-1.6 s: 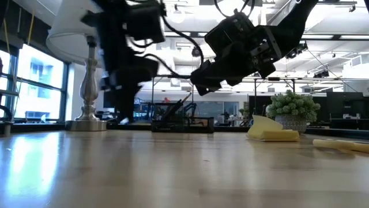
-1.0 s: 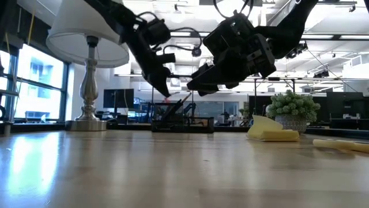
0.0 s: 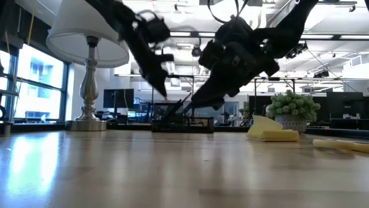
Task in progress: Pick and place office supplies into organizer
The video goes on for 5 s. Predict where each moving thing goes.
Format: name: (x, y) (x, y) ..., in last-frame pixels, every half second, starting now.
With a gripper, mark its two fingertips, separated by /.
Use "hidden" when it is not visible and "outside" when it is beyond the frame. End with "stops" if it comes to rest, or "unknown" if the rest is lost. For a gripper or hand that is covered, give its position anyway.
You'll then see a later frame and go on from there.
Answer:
yellow sticky note pad: (272, 131) (272, 131) (272, 131) (275, 133) (278, 135) (278, 134) (278, 133) (277, 132) (277, 132) (277, 132) (282, 133)
robot's left gripper: (162, 92)/(165, 97) (194, 54)/(195, 50) (193, 40)/(193, 38) (184, 44)/(184, 44) (182, 50)/(182, 50) (182, 49)/(182, 49) (183, 46)/(183, 46) (181, 43)/(181, 42) (181, 51)/(181, 51) (177, 58)/(177, 58) (169, 67)/(169, 67)
robot's right gripper: (192, 100)/(190, 106) (241, 93)/(240, 95) (245, 96)/(250, 96) (247, 119)/(249, 120) (270, 126)/(270, 126) (274, 122)/(274, 122) (286, 118)/(286, 118) (302, 120)/(302, 121) (275, 113)/(276, 113) (244, 105)/(244, 105) (268, 131)/(268, 131)

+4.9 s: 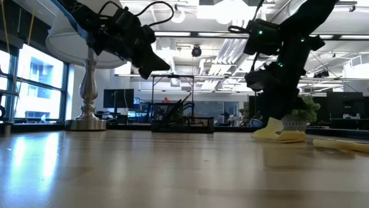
yellow sticky note pad: (278, 132) (298, 134) (317, 136) (333, 138) (334, 139) (332, 137) (326, 135) stops
yellow-handled scissors: (348, 146) (350, 146) (353, 146) (355, 146) stops
robot's right gripper: (264, 130)/(264, 130) (291, 136)/(291, 136) (310, 139)/(313, 139) (317, 139)/(326, 139) (317, 146)/(326, 145) (315, 143)/(321, 141) (282, 113)/(284, 113) (326, 88)/(326, 88) outside (361, 106)/(336, 107) outside

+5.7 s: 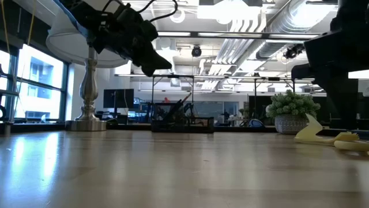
yellow-handled scissors: (357, 147) (358, 147) (359, 149) (322, 122) (283, 92) (237, 66) (197, 65) (170, 55) (161, 63) (162, 81) (160, 94)
robot's left gripper: (171, 66)/(171, 66) (171, 66)/(171, 66) (171, 66)/(171, 66) (171, 66)/(171, 66) (160, 40)/(160, 40) (153, 36)/(153, 36) (132, 22)/(132, 22) (128, 17)/(128, 17) (132, 4)/(132, 3) (131, 16)/(131, 16) (131, 18)/(131, 18)
robot's right gripper: outside/(353, 130) outside/(363, 149) outside/(368, 154) (305, 121)/(296, 118) (257, 81)/(254, 78) (215, 45)/(216, 44) (176, 46)/(179, 46) (149, 30)/(152, 31) (157, 53)/(159, 53) (162, 67)/(164, 68) (158, 77)/(160, 78)

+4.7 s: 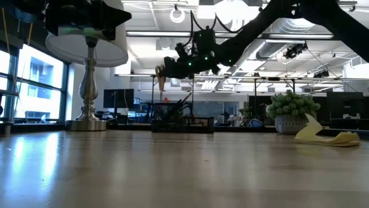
yellow sticky note pad: (325, 135) (325, 135) (325, 135) (325, 135) (325, 135) (325, 135) (334, 135) (349, 135) (353, 134) (357, 131) (357, 131)
yellow-handled scissors: (161, 88) (159, 98) (158, 104) stops
robot's left gripper: (131, 16)/(131, 16) (131, 18)/(131, 18) (131, 19)/(131, 19) (128, 19)/(128, 19) (129, 9)/(129, 9) (132, 11)/(132, 11) (133, 15)/(133, 15) (134, 17)/(134, 16) (134, 17)/(134, 16) (134, 14)/(134, 14) (134, 13)/(134, 13)
robot's right gripper: (160, 73)/(162, 73) (157, 77)/(161, 79) (159, 73)/(163, 74) (200, 73)/(204, 75) (251, 102)/(254, 100) (275, 120)/(277, 116) (295, 139)/(298, 136) (324, 136)/(325, 132) (368, 132)/outside outside outside

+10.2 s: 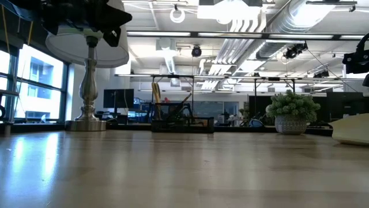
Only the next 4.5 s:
robot's left gripper: (131, 17)/(131, 17) (132, 19)/(132, 19) (132, 19)/(132, 18) (132, 19)/(132, 18) (132, 18)/(132, 18) (133, 15)/(133, 15) (134, 2)/(134, 2) stops
robot's right gripper: outside (360, 124)/(361, 124) (365, 105)/(366, 104) (355, 100)/(363, 96) (353, 101)/(360, 98) (359, 103)/(367, 100) (359, 103)/outside (360, 105)/outside outside outside

